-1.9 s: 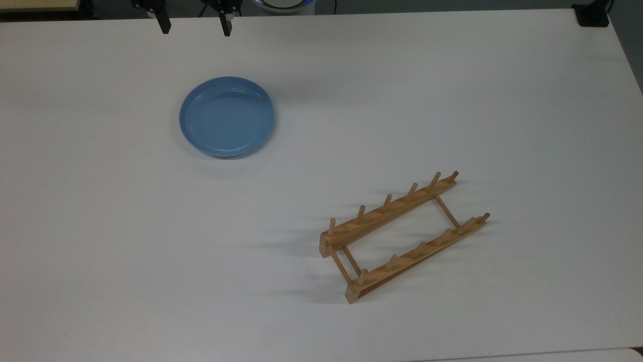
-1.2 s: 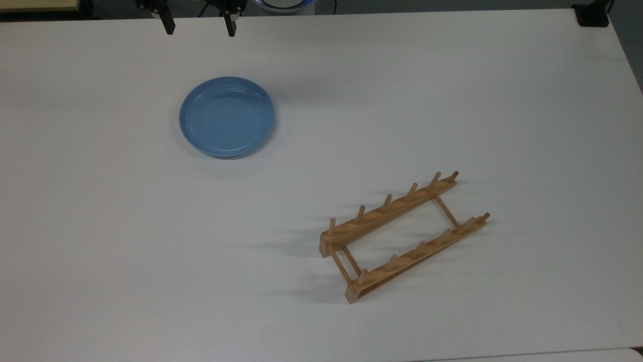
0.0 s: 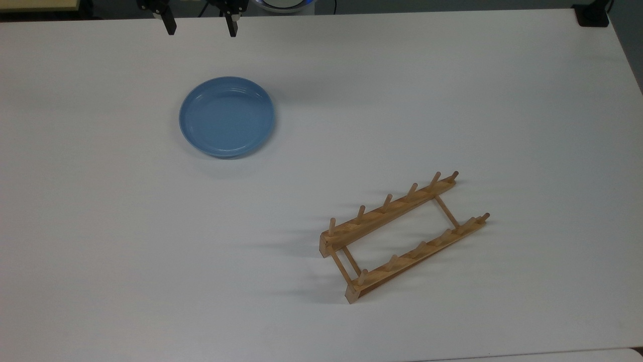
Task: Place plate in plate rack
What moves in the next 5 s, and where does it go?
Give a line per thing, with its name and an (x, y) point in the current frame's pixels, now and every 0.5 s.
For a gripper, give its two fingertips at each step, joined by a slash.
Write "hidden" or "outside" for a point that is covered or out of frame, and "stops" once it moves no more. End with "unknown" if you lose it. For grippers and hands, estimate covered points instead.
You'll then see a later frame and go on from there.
blue plate: (227, 117) (227, 117) (227, 117) (227, 117) (227, 117) (227, 117) (227, 117) (227, 117) (227, 118) (228, 128) (231, 135)
gripper: (176, 33)/(232, 36) (180, 34)/(235, 37) (180, 34)/(235, 37) (180, 34)/(235, 37) (169, 34)/(226, 32) (137, 42)/(193, 37) (137, 94)/(186, 89) (154, 127)/(198, 123) (163, 135)/(200, 134) (181, 139)/(186, 139) (179, 138)/(183, 138)

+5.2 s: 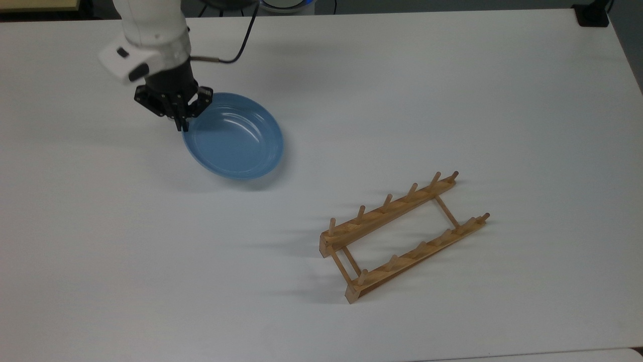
blue plate: (233, 136) (254, 138) (299, 156) (320, 184) (350, 200) (384, 212) (390, 220) (390, 224) (393, 226) (394, 228) (393, 221)
gripper: (181, 130)/(184, 131) (193, 117)/(196, 118) (241, 120)/(244, 120) (259, 142)/(262, 143) (293, 150)/(296, 151) (332, 169)/(335, 170) (339, 173)/(342, 175) (336, 180)/(339, 181) (343, 181)/(346, 183) (349, 183)/(352, 185) (335, 175)/(363, 191)

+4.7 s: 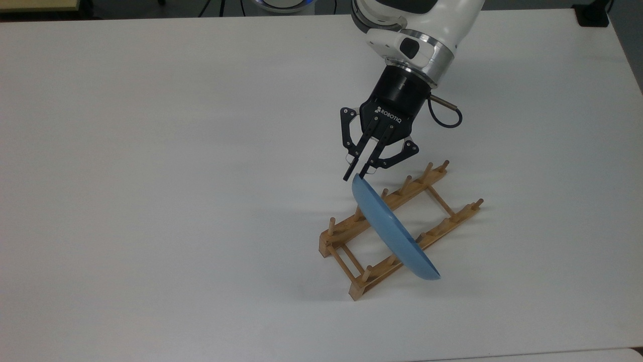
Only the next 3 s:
gripper: (347, 183)/(353, 186) (329, 166)/(373, 191) (327, 145)/(379, 173) (315, 102)/(364, 130) (263, 41)/(311, 66) (197, 14)/(253, 28) (189, 9)/(248, 14)

